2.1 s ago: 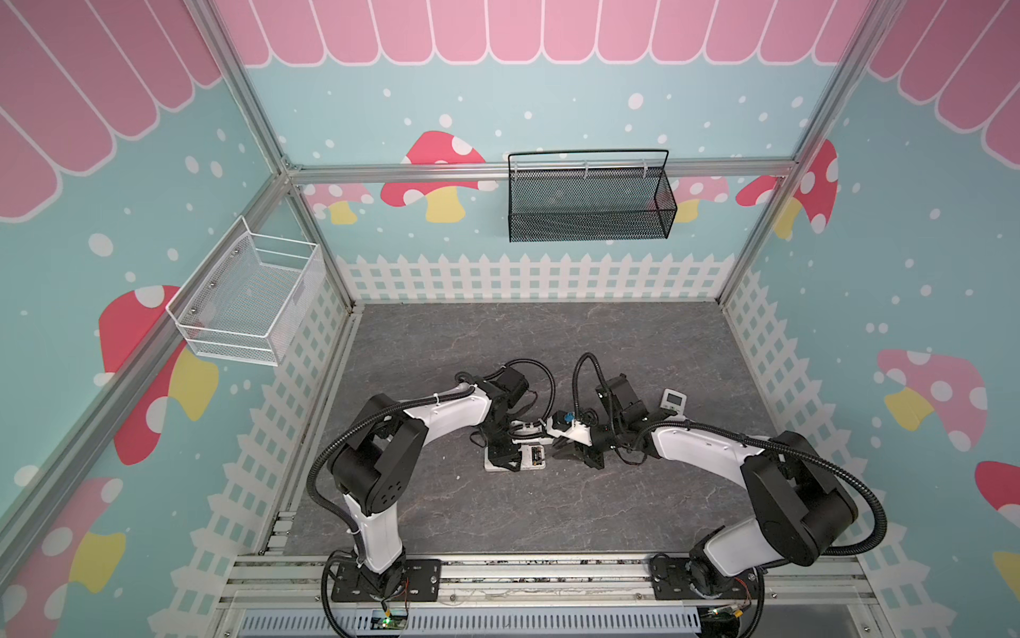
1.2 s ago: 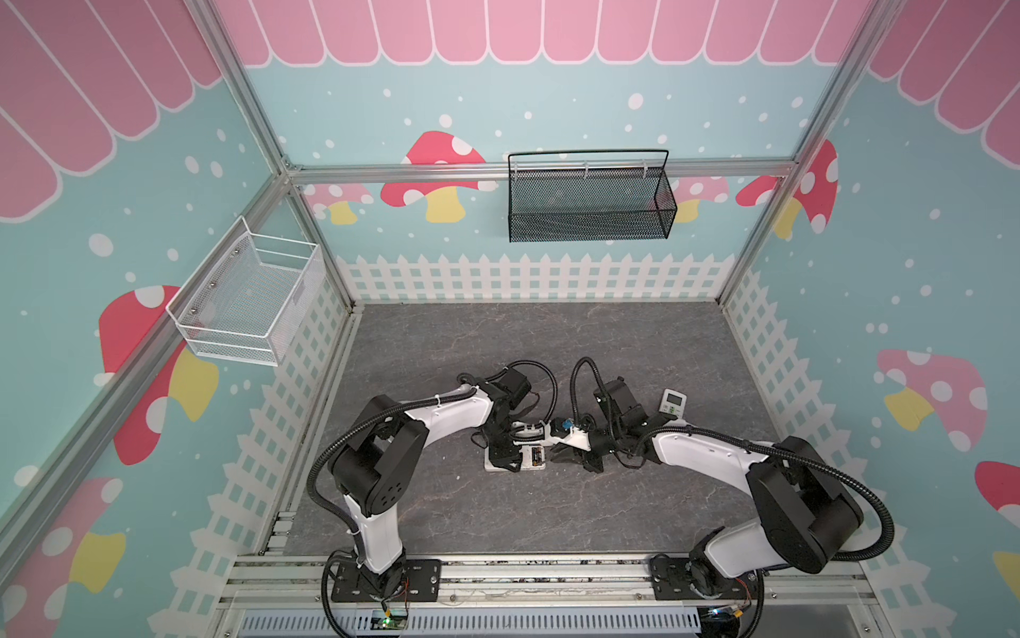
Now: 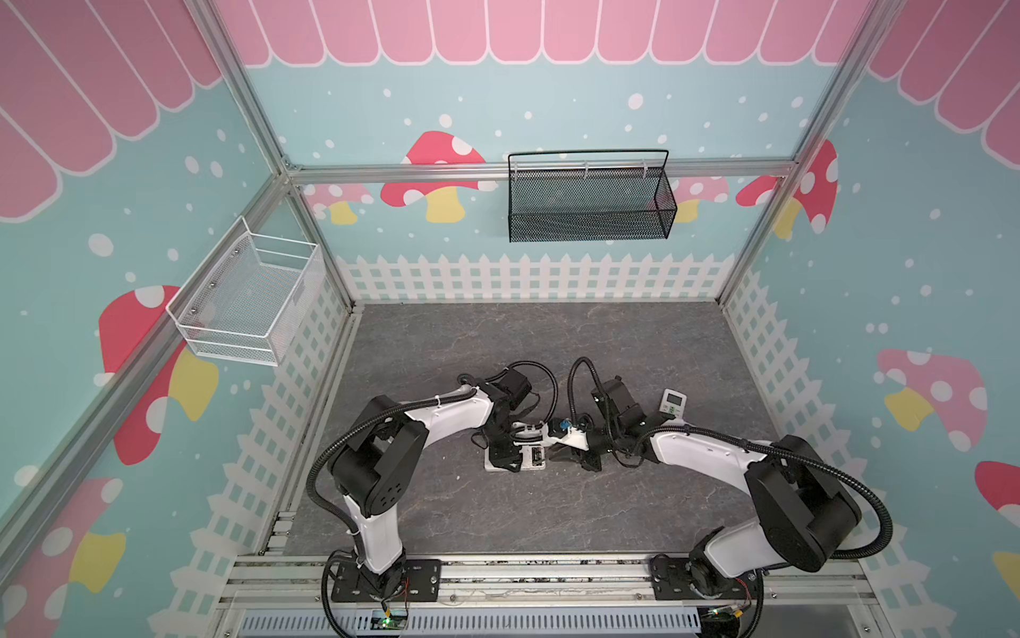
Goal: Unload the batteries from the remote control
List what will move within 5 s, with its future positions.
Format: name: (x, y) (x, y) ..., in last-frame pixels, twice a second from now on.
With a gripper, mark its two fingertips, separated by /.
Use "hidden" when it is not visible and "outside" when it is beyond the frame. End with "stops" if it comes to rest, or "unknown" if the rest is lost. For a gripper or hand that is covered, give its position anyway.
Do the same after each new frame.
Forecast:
small black battery: (537, 459) (537, 459) (537, 459) (537, 459) (537, 459) (537, 459) (537, 458) (537, 457) (537, 456) (537, 466) (535, 485)
robot's right gripper: (551, 458)/(550, 451) (552, 460)/(551, 453) (552, 461)/(552, 454) (551, 465)/(550, 457) (551, 471)/(551, 463) (552, 471)/(552, 463) (553, 468)/(553, 461) (553, 467)/(554, 460) (553, 467)/(554, 459) (555, 447)/(557, 440) (567, 429)/(570, 423)

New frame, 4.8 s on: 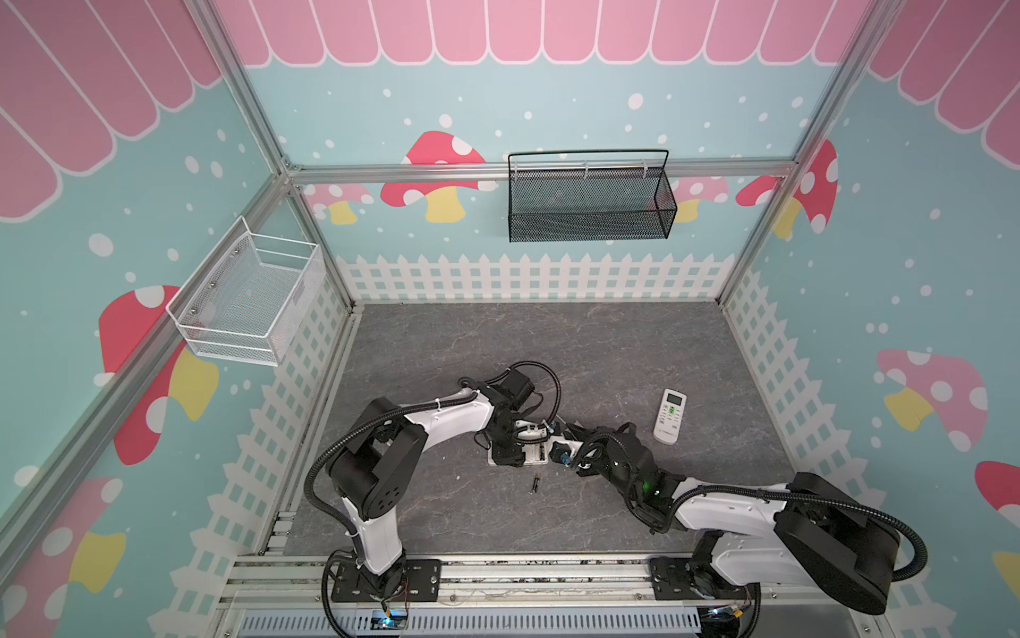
small black battery: (542, 453) (542, 453) (542, 453) (541, 452) (534, 446) (502, 435) (487, 444) stops
robot's left gripper: (519, 443)/(520, 466) (519, 444)/(521, 475) (507, 403)/(522, 436) (463, 371)/(494, 389) (452, 367)/(484, 382) (441, 362)/(474, 375) (449, 377)/(473, 398) (472, 417)/(478, 450) (478, 431)/(475, 466) (482, 435)/(472, 468) (487, 435)/(477, 461)
robot's right gripper: (566, 431)/(568, 425) (580, 427)/(583, 421) (571, 434)/(574, 428) (560, 474)/(561, 466) (551, 458)/(553, 451) (526, 432)/(527, 425) (501, 435)/(501, 428) (509, 437)/(508, 430) (516, 448)/(515, 441) (511, 450)/(509, 443) (507, 457)/(504, 452)

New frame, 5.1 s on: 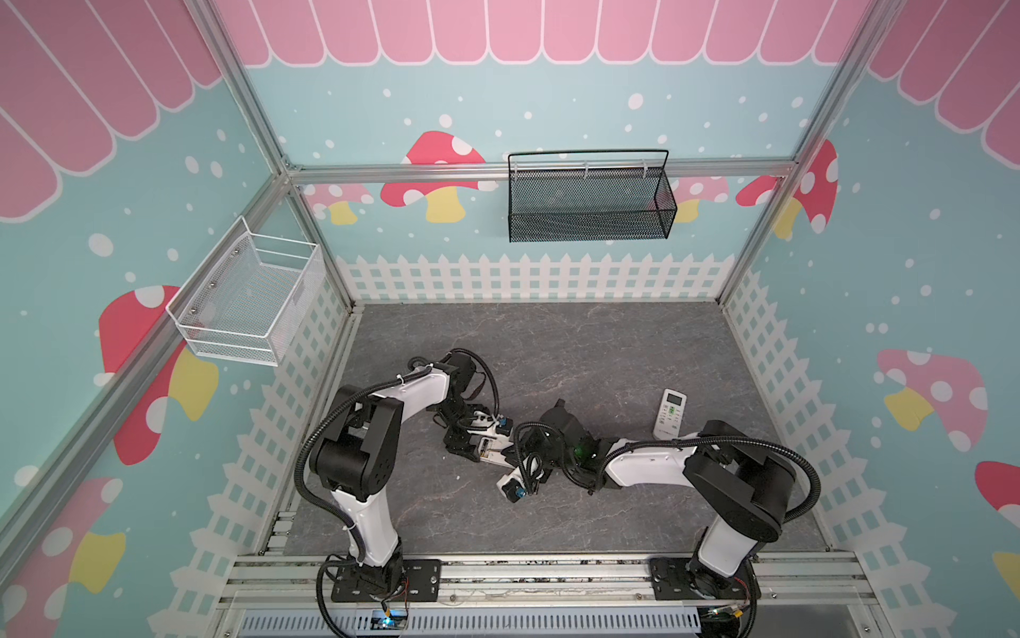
clear-handled screwdriver: hidden hidden hidden hidden hidden hidden hidden hidden (524, 432) (580, 410) (609, 435)
robot's left gripper: (487, 436)/(477, 460) (489, 440)/(482, 457) (489, 440)/(482, 457) (489, 436)/(478, 465) (483, 420)/(488, 451) (474, 425)/(489, 451) (475, 434)/(484, 448) (480, 437)/(482, 440) (484, 419)/(486, 421) (533, 394)/(535, 396) (540, 421)/(541, 423)
robot's right gripper: (506, 457)/(503, 452) (503, 458)/(499, 453) (500, 459)/(498, 453) (501, 457)/(499, 451) (501, 456)/(500, 449) (502, 455)/(501, 448) (502, 455)/(502, 448) (506, 450)/(506, 444) (523, 435)/(523, 429) (572, 406)/(577, 400) (603, 422)/(609, 420)

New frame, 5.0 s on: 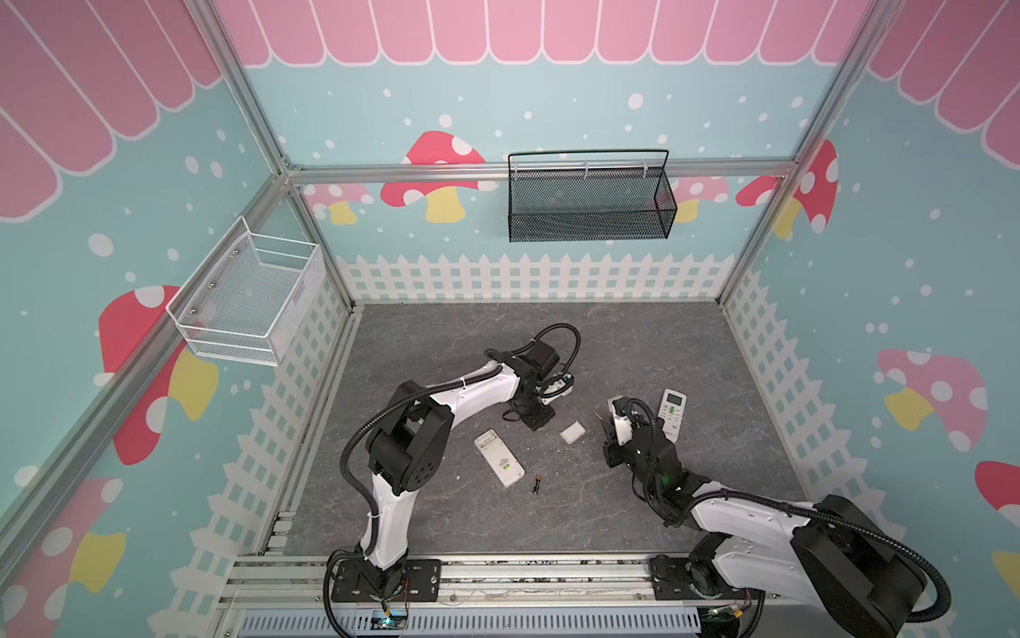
white remote with display: (669, 416) (669, 416) (669, 416) (669, 416) (669, 416) hidden hidden hidden (663, 410) (644, 372) (615, 344)
robot's left gripper: (540, 421)/(541, 423) (528, 441)/(531, 446) (521, 431)/(533, 448) (504, 394)/(522, 412) (493, 387)/(514, 403) (486, 382)/(509, 396) (477, 376)/(504, 389) (476, 377)/(503, 389) (473, 374)/(501, 386) (483, 317)/(507, 337) (517, 278)/(527, 318)
robot's right gripper: (603, 422)/(609, 420) (610, 427)/(616, 427) (607, 424)/(613, 424) (604, 432)/(614, 432) (603, 413)/(626, 412) (641, 396)/(675, 403) (653, 415)/(688, 424) (651, 422)/(684, 431) (654, 417)/(675, 423) (635, 385)/(655, 387) (611, 356)/(627, 349)

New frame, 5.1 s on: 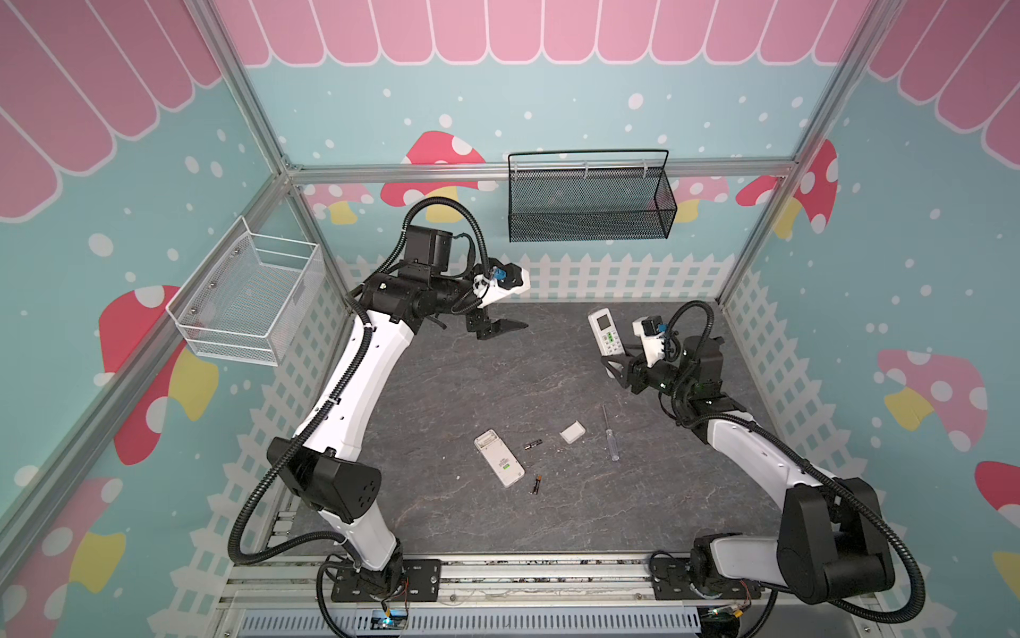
white remote with display: (609, 340) (581, 348) (554, 361) (547, 366) (546, 368) (547, 371) (543, 384) (544, 385) stops
robot's left gripper: (520, 283)/(525, 325) (535, 310)/(519, 351) (551, 333)/(527, 366) (543, 353)/(532, 365) (539, 361)/(532, 368) (525, 358)/(522, 364) (527, 381)/(528, 385) (532, 382)/(535, 384) stops
robot's right gripper: (603, 357)/(618, 348) (582, 368)/(590, 350) (562, 384)/(562, 364) (556, 388)/(555, 369) (559, 394)/(558, 373) (573, 398)/(583, 366) (581, 383)/(598, 362) (570, 397)/(585, 382) (565, 397)/(580, 385) (571, 387)/(580, 381) (573, 385)/(578, 382)

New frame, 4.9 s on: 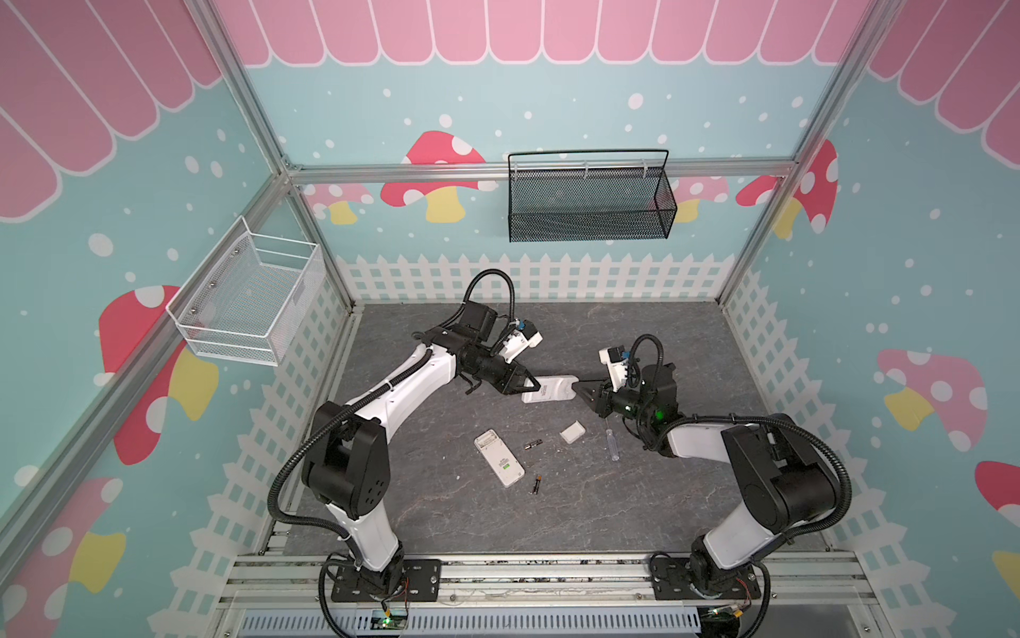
white remote with display: (550, 388) (550, 389) (544, 389) (537, 389) (529, 389) (524, 394) (519, 399) stops
clear-handled screwdriver: (610, 435) (610, 435) (610, 435) (610, 435) (610, 435) (610, 435) (610, 435) (609, 433) (600, 421) (587, 405) (566, 380)
white battery cover: (571, 386) (570, 389) (568, 395) (566, 404) (564, 413) stops
robot's left gripper: (535, 386)/(538, 388) (534, 386)/(536, 387) (531, 384)/(533, 386) (527, 384)/(529, 386) (519, 384)/(522, 386) (507, 388)/(511, 389) (503, 389)/(509, 389) (478, 398)/(502, 399) (476, 383)/(505, 391) (485, 357)/(509, 371) (502, 360)/(516, 373)
robot's right gripper: (572, 385)/(578, 382) (566, 390)/(572, 385) (565, 391)/(569, 386) (567, 393)/(571, 389) (569, 396)/(572, 394) (595, 397)/(604, 396) (608, 427)/(621, 427) (604, 447)/(618, 446) (607, 445)/(613, 444) (589, 411)/(594, 408) (570, 395)/(574, 390)

